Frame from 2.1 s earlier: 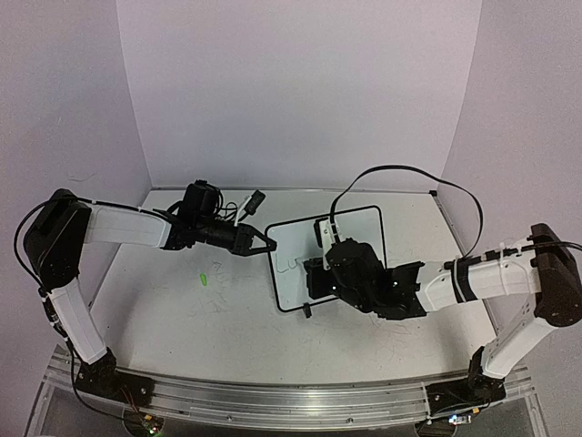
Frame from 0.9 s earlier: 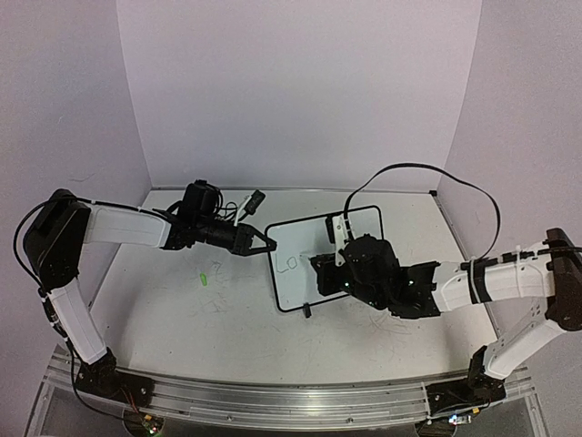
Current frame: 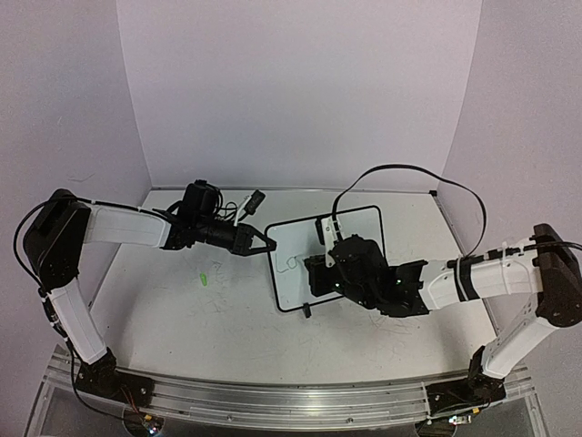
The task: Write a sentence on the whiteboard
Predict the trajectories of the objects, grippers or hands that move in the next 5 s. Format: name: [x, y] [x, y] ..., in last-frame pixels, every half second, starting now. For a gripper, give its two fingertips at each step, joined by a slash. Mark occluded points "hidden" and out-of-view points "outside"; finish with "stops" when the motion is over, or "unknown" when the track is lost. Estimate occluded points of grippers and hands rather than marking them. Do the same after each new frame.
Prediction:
white marker with green tip: [309, 262] [309, 263] [312, 273] [313, 271] [316, 262] stops
robot's right gripper: [308, 261]/[310, 260] [308, 261]/[311, 261] [310, 272]/[313, 272] [312, 271]/[314, 270] [314, 261]/[317, 260] [320, 258]/[322, 257] [317, 265]/[319, 265] stops

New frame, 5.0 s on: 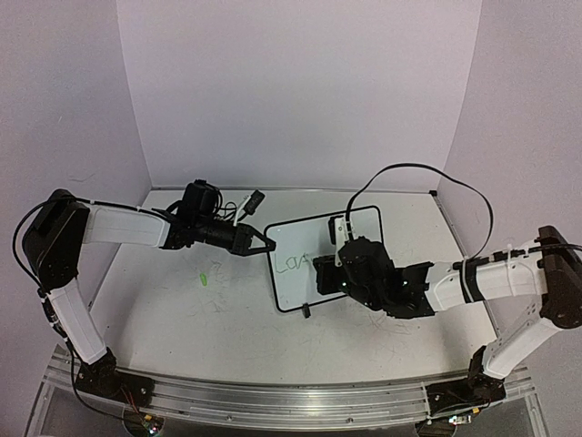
white marker with green tip: [318, 261] [318, 267] [321, 269] [337, 250] [356, 237] [345, 253] [340, 257] [341, 256] [344, 255] [341, 251] [333, 252]
robot's right gripper: [316, 261]/[319, 261] [317, 267]/[320, 267] [320, 269]/[323, 269] [337, 251]/[340, 251] [357, 237]/[359, 237] [345, 253]/[347, 253] [338, 257]/[340, 256] [339, 257]/[341, 256] [342, 255]/[345, 254] [339, 251]/[341, 250] [331, 252]/[334, 252]

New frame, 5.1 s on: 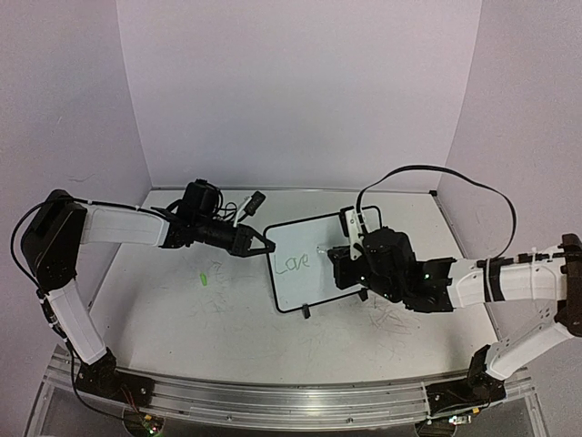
white marker with green tip: [332, 252] [330, 250] [329, 250] [329, 251] [329, 253] [330, 260] [330, 267] [330, 268] [331, 263] stops
robot's right gripper: [330, 253]/[333, 252] [329, 250]/[332, 249] [328, 250]/[330, 249] [328, 251]/[330, 250] [328, 252]/[330, 252] [329, 260]/[332, 259] [329, 268]/[331, 267] [329, 267]/[332, 266] [330, 263]/[332, 263] [330, 257]/[332, 257] [331, 257]/[334, 256]

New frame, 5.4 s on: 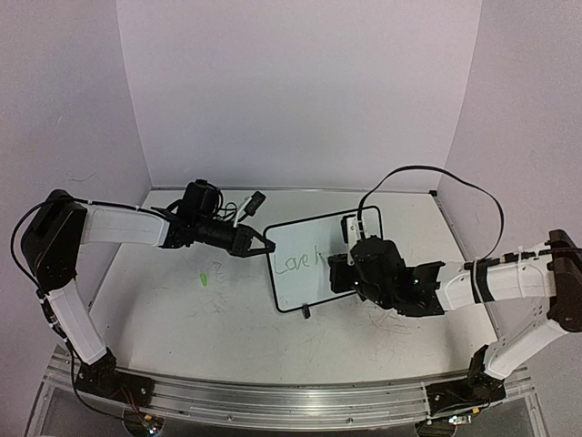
white marker with green tip: [333, 260] [335, 267] [339, 258] [337, 261] [339, 262] [342, 257] [340, 257] [338, 260] [338, 265] [347, 262] [350, 260]
robot's right gripper: [332, 259]/[334, 259] [333, 267]/[336, 267] [338, 258]/[340, 258] [335, 262]/[338, 261] [336, 262]/[339, 261] [341, 256]/[344, 256] [338, 257]/[341, 257] [336, 260]/[339, 260] [338, 264]/[340, 264] [347, 261]/[349, 261] [349, 259]/[352, 259]

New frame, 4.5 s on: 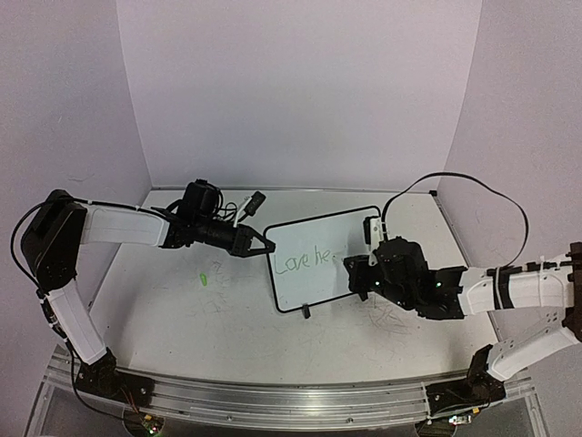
white marker with green tip: [347, 262] [350, 260] [349, 257] [346, 257] [346, 263] [348, 263] [349, 257] [349, 257] [351, 252] [352, 246] [350, 245]
robot's right gripper: [347, 261]/[349, 261] [349, 259]/[352, 259] [348, 257]/[351, 257] [345, 255]/[347, 255] [344, 263]/[346, 263] [348, 263]/[350, 263] [347, 254]/[350, 254] [347, 261]/[350, 261] [354, 259]/[356, 259] [350, 245]/[352, 245] [349, 245]/[352, 245]

